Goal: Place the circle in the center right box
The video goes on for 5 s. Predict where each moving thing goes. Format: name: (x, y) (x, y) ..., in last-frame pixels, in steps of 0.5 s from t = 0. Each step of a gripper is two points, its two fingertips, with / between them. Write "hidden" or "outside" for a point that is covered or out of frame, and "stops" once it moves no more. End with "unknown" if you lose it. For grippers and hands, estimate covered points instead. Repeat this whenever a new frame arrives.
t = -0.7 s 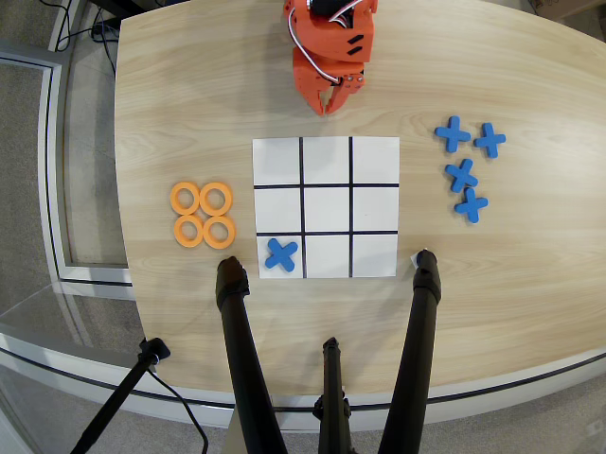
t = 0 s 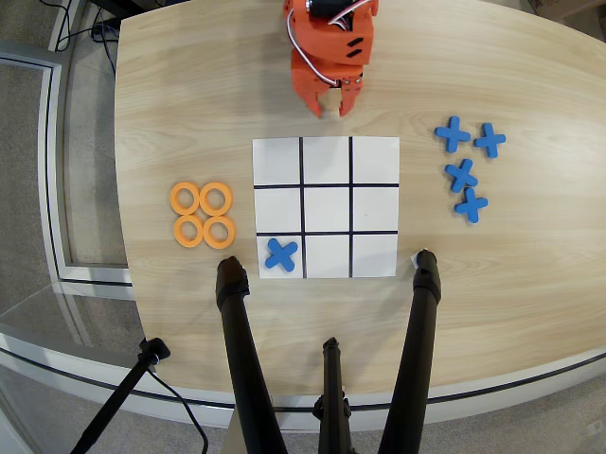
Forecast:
orange ring: (216, 199) (216, 199) (216, 199) (216, 199) (216, 199) (216, 198) (214, 194) (223, 188) (253, 193) (287, 208) (282, 209)
gripper: (320, 115)/(332, 115) (271, 164)/(290, 169) (228, 195)/(245, 202) (219, 197)/(239, 207) (222, 196)/(243, 206) (224, 196)/(244, 206) (226, 190)/(234, 195) (235, 187)/(237, 189) (282, 200)/(285, 202) (301, 212)/(304, 213) (291, 212)/(293, 213)

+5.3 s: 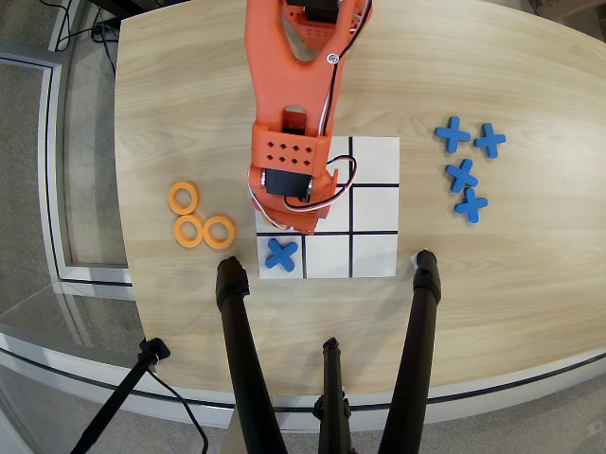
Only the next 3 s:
gripper: (290, 215)/(298, 219) (279, 213)/(295, 218) (321, 131)/(336, 132) (327, 114)/(329, 114) (289, 102)/(289, 102) (236, 27)/(236, 27) (238, 19)/(238, 19)

